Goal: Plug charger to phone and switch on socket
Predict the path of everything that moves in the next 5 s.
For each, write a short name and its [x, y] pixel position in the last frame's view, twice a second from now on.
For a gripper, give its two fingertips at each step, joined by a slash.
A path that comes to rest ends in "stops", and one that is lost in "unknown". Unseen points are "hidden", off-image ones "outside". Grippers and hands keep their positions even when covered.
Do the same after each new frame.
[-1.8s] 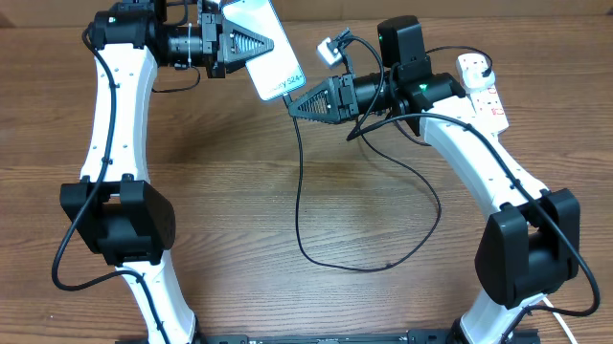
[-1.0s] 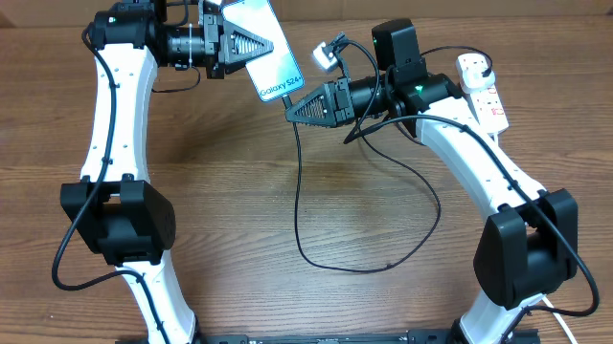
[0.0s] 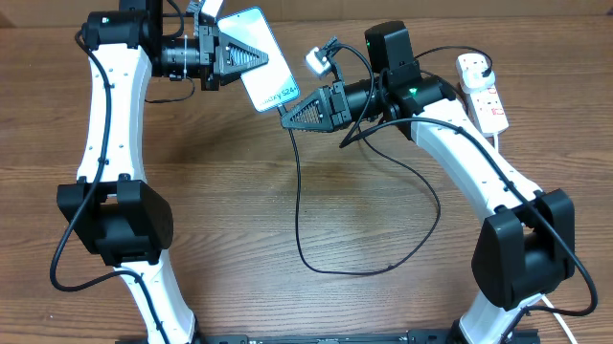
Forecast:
Galaxy smartphone: [258, 59] [261, 64] [255, 90] [250, 115] [250, 143] [251, 155] [256, 156] [272, 158] stops
black charger cable plug: [283, 112] [284, 116] [273, 140] [261, 164] [256, 189] [257, 198] [262, 197] [274, 199] stops
robot's left gripper: [267, 61]/[267, 61] [270, 64]/[270, 64] [265, 68]/[265, 68] [249, 110]/[249, 109] [253, 146]/[253, 146] [252, 157]/[253, 157] [253, 156]/[257, 155] [253, 156]/[257, 155] [244, 159]/[260, 154] [221, 107]/[242, 102] [174, 62]/[222, 51]
robot's right gripper: [285, 122]/[285, 122] [284, 118]/[285, 119] [294, 109]/[296, 112] [333, 93]/[343, 102] [327, 111]/[346, 118] [324, 116]/[344, 123] [324, 117]/[345, 124] [324, 118]/[345, 124] [326, 121]/[348, 127] [351, 110]/[371, 115] [437, 73]/[463, 84]

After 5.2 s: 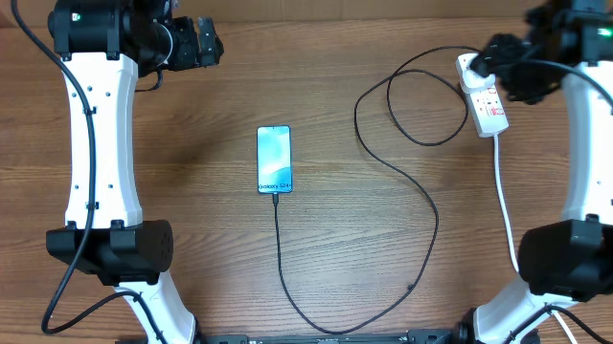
robot's right gripper: [478, 67]/[507, 85] [513, 62]/[549, 91] [516, 67]/[553, 94] [502, 85]/[535, 110] [497, 90]/[530, 114] [496, 90]/[528, 114] [493, 92]/[524, 116] [493, 92]/[522, 115] [499, 92]/[527, 116] [496, 92]/[522, 115] [495, 92]/[521, 115]

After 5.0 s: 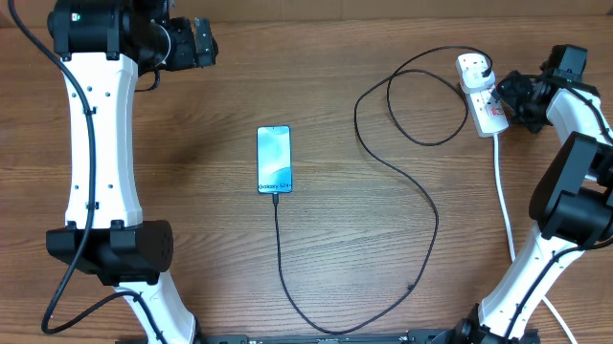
robot's right gripper: [495, 92]/[521, 115] [494, 93]/[519, 116] [490, 92]/[517, 114] [498, 98]/[529, 125] [530, 81]/[571, 110] [517, 128]/[563, 160] [501, 154]/[547, 183] [500, 148]/[568, 145] [456, 168]/[516, 156] [433, 193]/[484, 184] [430, 196]/[479, 188]

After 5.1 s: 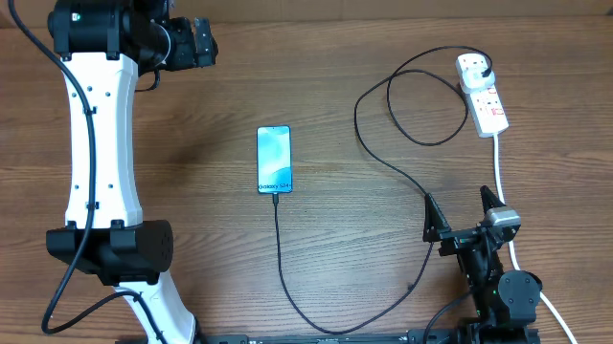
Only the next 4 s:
robot's left gripper: [160, 62]/[211, 51] [159, 62]/[211, 51] [127, 56]/[190, 50] [163, 143]/[219, 151] [171, 184]/[226, 194] [178, 194]/[231, 206] stops

